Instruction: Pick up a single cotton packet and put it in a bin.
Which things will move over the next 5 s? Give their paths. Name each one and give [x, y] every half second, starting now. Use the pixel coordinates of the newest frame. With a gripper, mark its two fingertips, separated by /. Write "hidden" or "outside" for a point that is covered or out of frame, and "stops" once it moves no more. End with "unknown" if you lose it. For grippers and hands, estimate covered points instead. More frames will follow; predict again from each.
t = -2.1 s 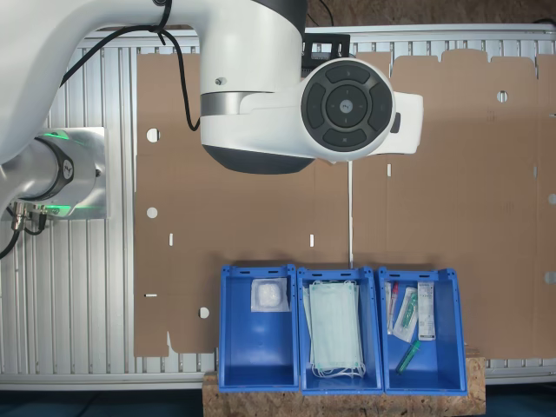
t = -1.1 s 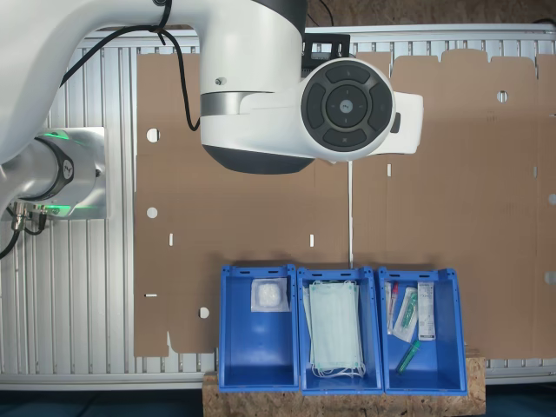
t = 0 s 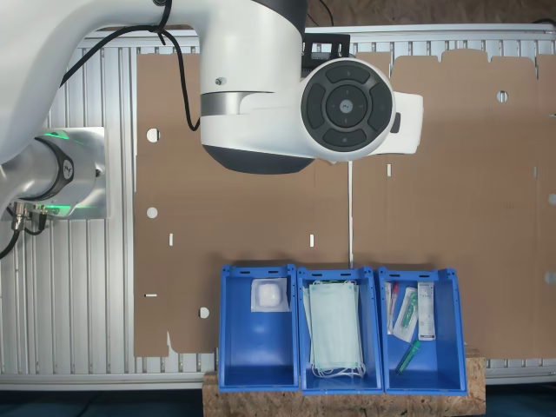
gripper: [363, 132]/[310, 128] [363, 132]/[310, 128] [363, 132]/[310, 128] [363, 132]/[310, 128] [363, 132]/[310, 128] [363, 130]/[310, 127] [354, 125]/[304, 122] [347, 107]/[299, 107] [342, 104]/[298, 105] [345, 108]/[303, 109] [361, 117]/[319, 117]

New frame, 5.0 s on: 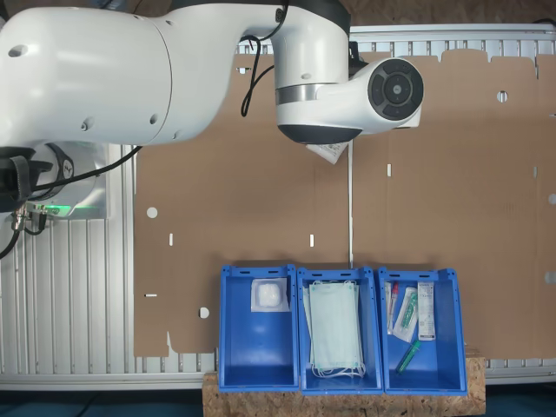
gripper: [361, 117]/[319, 117] [365, 131]/[324, 129] [358, 136]/[319, 133] [349, 138]/[312, 135] [347, 139]/[310, 137] [348, 141]/[312, 138] [350, 140]/[314, 138] [351, 140]/[315, 137] [352, 144]/[316, 141] [352, 148]/[316, 145] [352, 148]/[316, 145]

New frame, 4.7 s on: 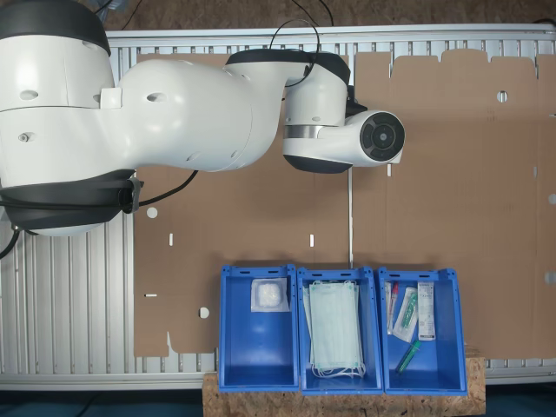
gripper: [352, 148]/[316, 145] [352, 149]/[317, 146] [353, 153]/[317, 149] [353, 153]/[317, 149] [348, 152]/[322, 149] [340, 151]/[329, 150] [337, 151]/[332, 151] [338, 151]/[332, 150] [352, 145]/[346, 144] [364, 134]/[357, 133] [335, 162]/[328, 160]

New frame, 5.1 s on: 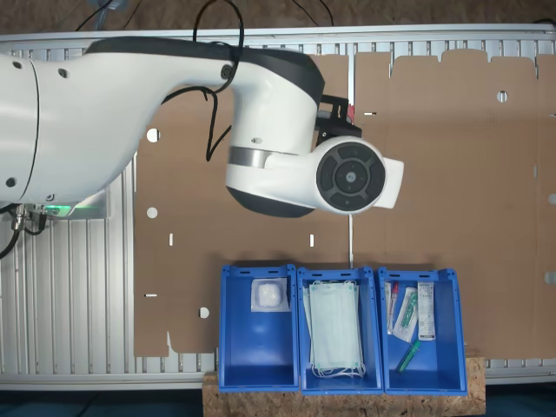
gripper: [329, 174]/[322, 172] [312, 229]/[305, 226] [301, 268]/[295, 264] [289, 297]/[283, 293] [281, 310]/[276, 306] [276, 316]/[271, 312] [273, 321]/[268, 317] [273, 321]/[268, 317] [273, 321]/[268, 317] [279, 326]/[263, 313] [287, 333]/[254, 305]

